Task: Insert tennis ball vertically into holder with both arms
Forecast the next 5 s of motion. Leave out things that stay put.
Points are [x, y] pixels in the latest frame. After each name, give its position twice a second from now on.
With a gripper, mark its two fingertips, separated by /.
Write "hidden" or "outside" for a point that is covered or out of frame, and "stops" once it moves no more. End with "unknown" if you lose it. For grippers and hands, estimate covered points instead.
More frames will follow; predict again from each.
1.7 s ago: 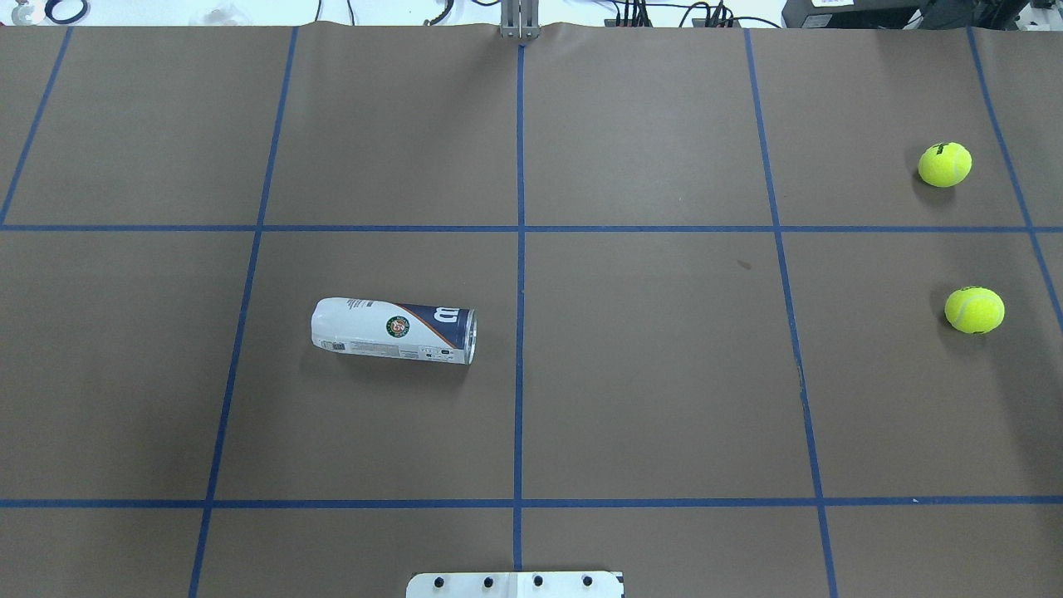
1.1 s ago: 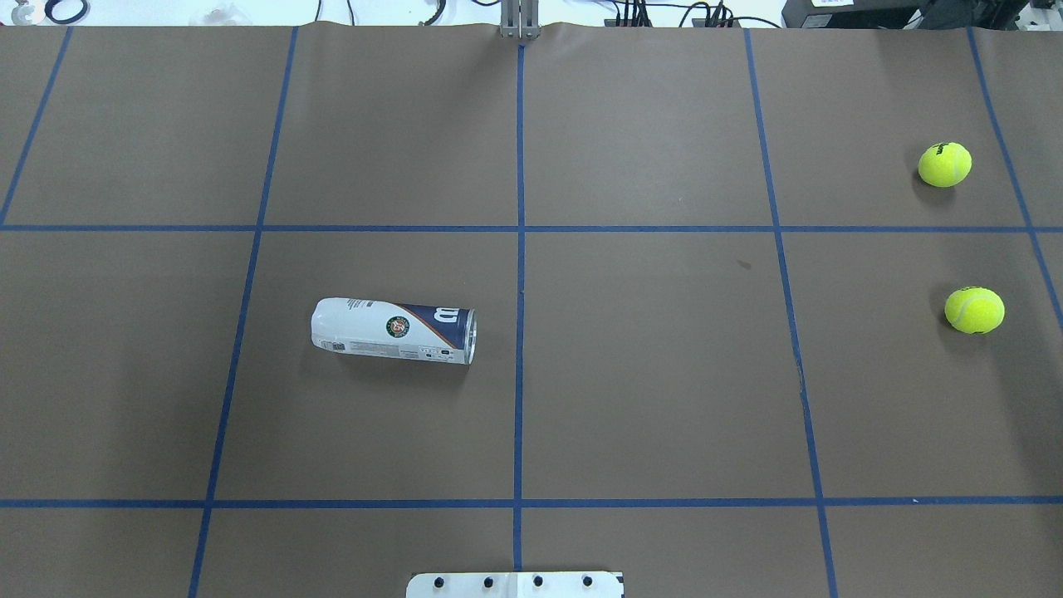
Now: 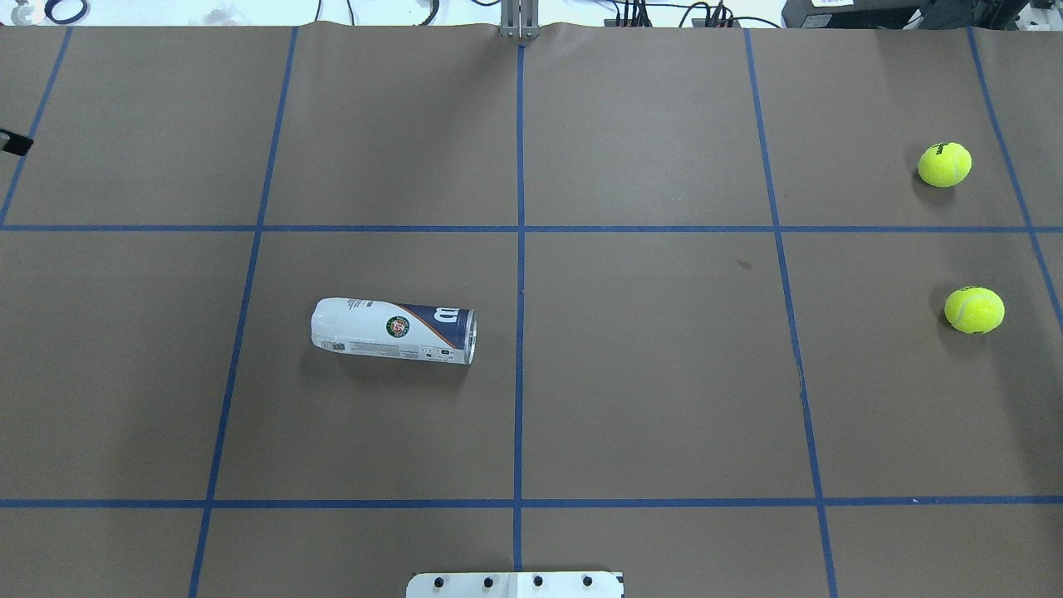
robot's left gripper: outside/[25, 147] [104, 99]/[135, 151] [253, 150]/[265, 210] [370, 197]/[369, 266] [455, 270]/[458, 330] [460, 287]/[465, 358] [441, 294]/[436, 363] [444, 297]/[435, 364] [472, 289]/[467, 353] [464, 294]/[461, 355] [466, 301]/[464, 361]

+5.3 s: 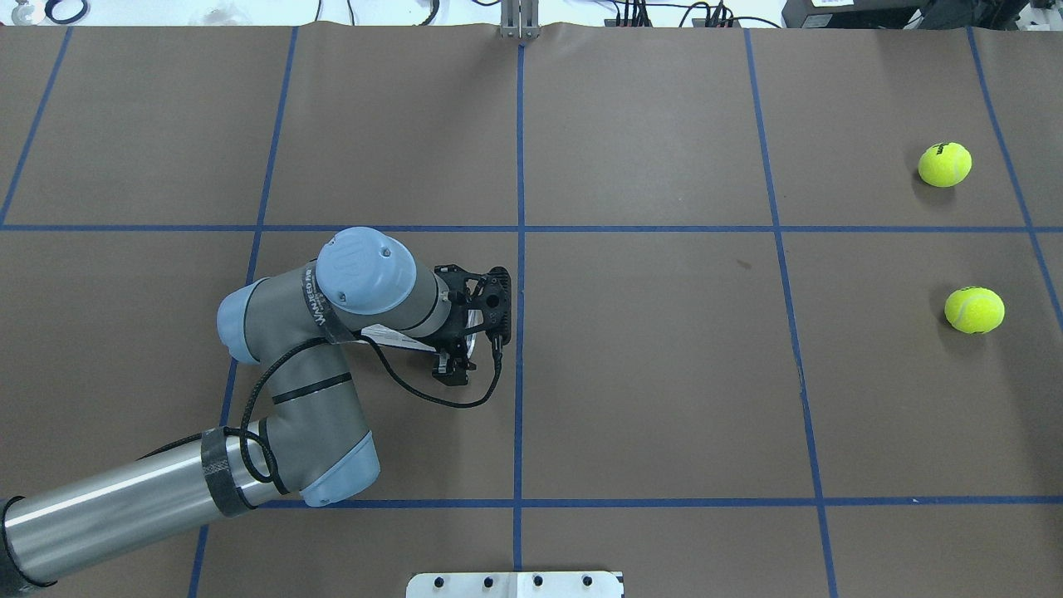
clear tennis ball can with white and blue label: [395, 321] [397, 324] [418, 316] [469, 309] [530, 302] [568, 278] [553, 267] [528, 277] [530, 283] [540, 299] [545, 306]
robot's left gripper: [469, 307]/[468, 366] [473, 314]/[471, 364] [492, 303]/[491, 356] [543, 279]/[551, 339] [589, 261]/[605, 324] [610, 221]/[630, 280] [576, 210]/[598, 261] [551, 222]/[573, 270] [552, 228]/[573, 276] [561, 243]/[580, 293] [564, 249]/[582, 300]
robot's right gripper: outside outside outside outside outside outside outside outside outside outside [1007, 254]/outside

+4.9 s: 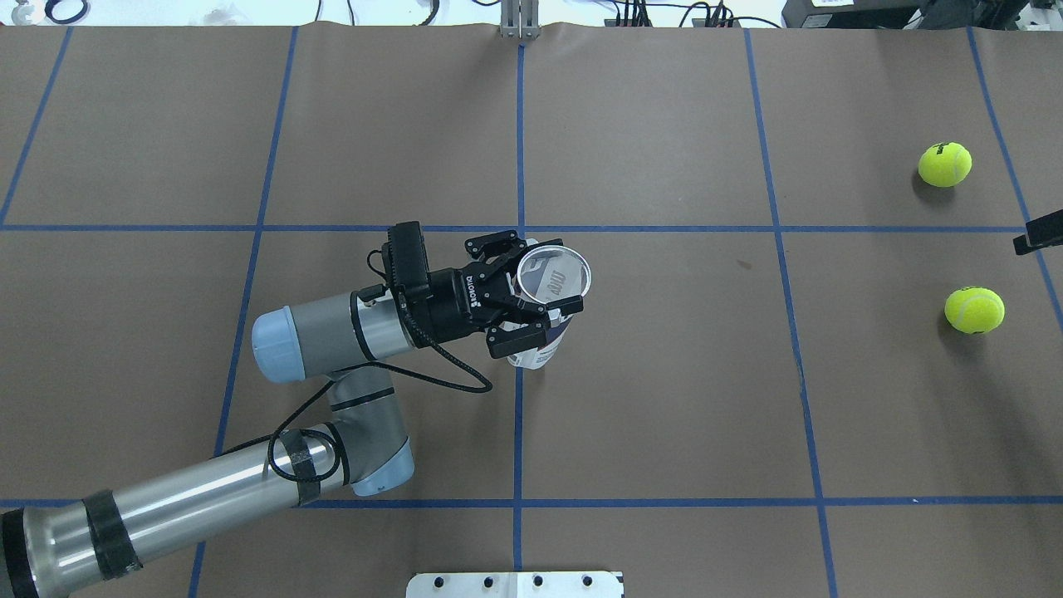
yellow tennis ball: [975, 311] [975, 311] [975, 311] [975, 311] [959, 300] [912, 256] [794, 179] [688, 166] [611, 201] [569, 242] [562, 264]
robot's right gripper: [1021, 252]/outside [965, 272]/[1025, 272] [953, 307]/[1014, 303] [952, 323]/[1012, 317] [944, 315]/[987, 308] [895, 270]/[935, 265] [773, 179]/[812, 187] [661, 155]/[708, 176] [572, 197]/[625, 220] [534, 237]/[589, 256] [529, 262]/[585, 280]

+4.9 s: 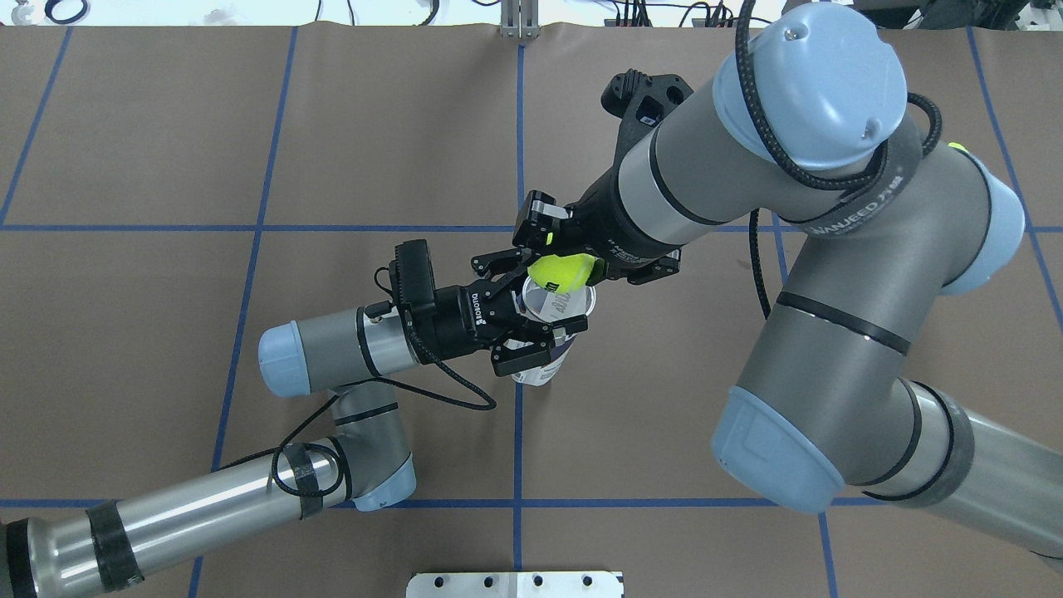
clear tennis ball can with white and blue label: [548, 324] [548, 324] [548, 324] [548, 324] [548, 324] [547, 324] [542, 327] [533, 339] [528, 349] stops
yellow tennis ball: [561, 262] [566, 270] [565, 278] [563, 286] [561, 291] [558, 291] [549, 302] [526, 369] stops
robot's left gripper: [570, 268]/[587, 319] [570, 268]/[588, 319] [571, 268]/[588, 319] [572, 267]/[589, 319] [570, 268]/[587, 319] [567, 267]/[584, 319] [562, 265]/[579, 320] [545, 267]/[564, 330] [538, 271]/[555, 335] [527, 275]/[543, 341] [503, 270]/[516, 337]
robot's right gripper: [527, 258]/[583, 276] [532, 263]/[591, 281] [521, 261]/[601, 285] [519, 261]/[601, 285] [519, 262]/[601, 285] [520, 261]/[602, 285] [524, 259]/[606, 283] [532, 257]/[613, 281] [534, 256]/[615, 280] [541, 253]/[621, 277] [580, 237]/[658, 260]

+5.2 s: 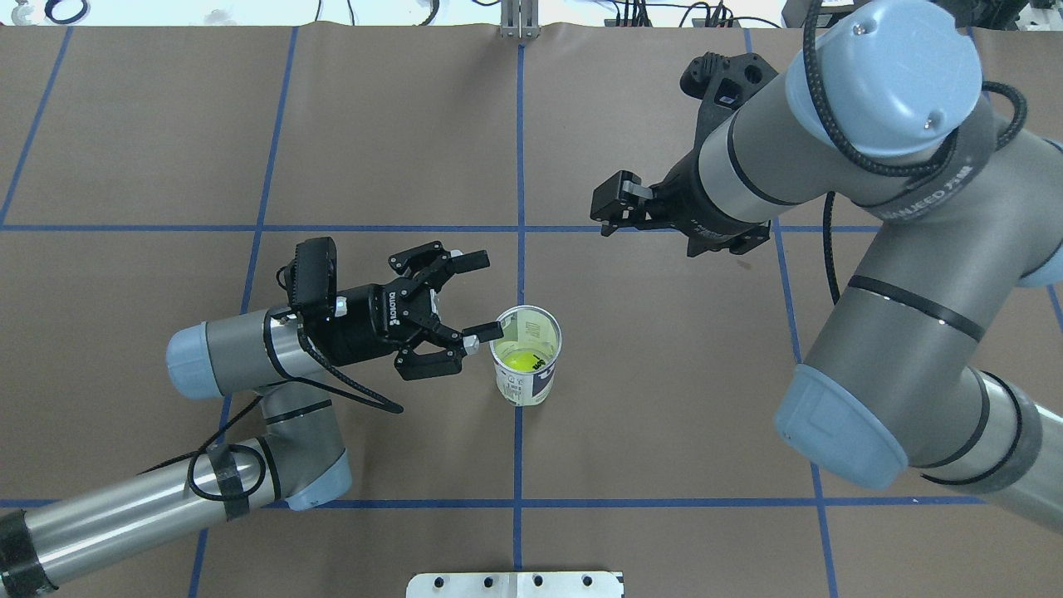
robot's left gripper: [489, 260]/[502, 326] [440, 224]/[449, 288] [431, 262]/[434, 327] [449, 296]/[450, 361] [470, 291]/[472, 358] [466, 298]/[468, 366] stops
robot's right gripper: [605, 229]/[683, 249] [680, 207]/[759, 214] [766, 194]/[844, 191] [843, 170]/[918, 163] [897, 151]/[967, 147] [939, 145]/[1004, 143] [962, 140]/[1026, 136] [950, 124]/[1012, 122] [950, 133]/[1009, 136] [937, 151]/[992, 156] [927, 165]/[979, 168]

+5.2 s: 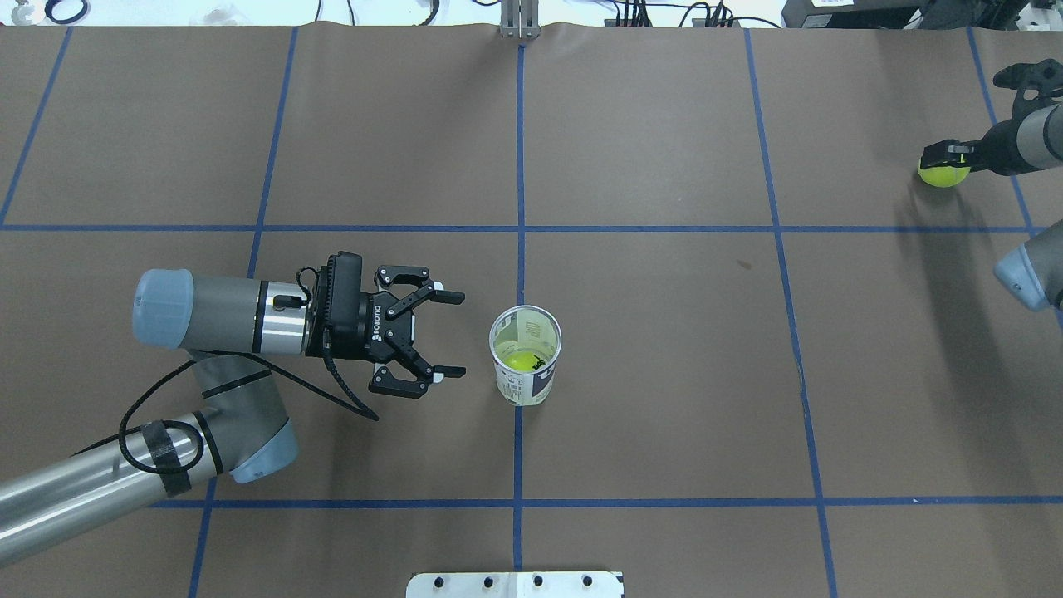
yellow tennis ball: [945, 164] [933, 153] [926, 132] [901, 123] [831, 136] [715, 173] [630, 220] [568, 274] [544, 311] [532, 324] [530, 329]
robot's left gripper: [463, 303]/[464, 371] [459, 304]/[459, 372] [463, 313]/[462, 381] [477, 330]/[476, 399] [497, 337]/[497, 406] [501, 339]/[501, 407] [504, 338]/[505, 407] [513, 339]/[515, 408] stops
robot's right gripper: [927, 165]/[973, 168] [919, 154]/[957, 157] [911, 131]/[953, 136] [895, 110]/[942, 124] [807, 116]/[854, 139] [690, 154]/[742, 186] [597, 198]/[653, 233] [536, 255]/[594, 286] [516, 292]/[573, 318] [502, 302]/[559, 327] [494, 305]/[572, 337]

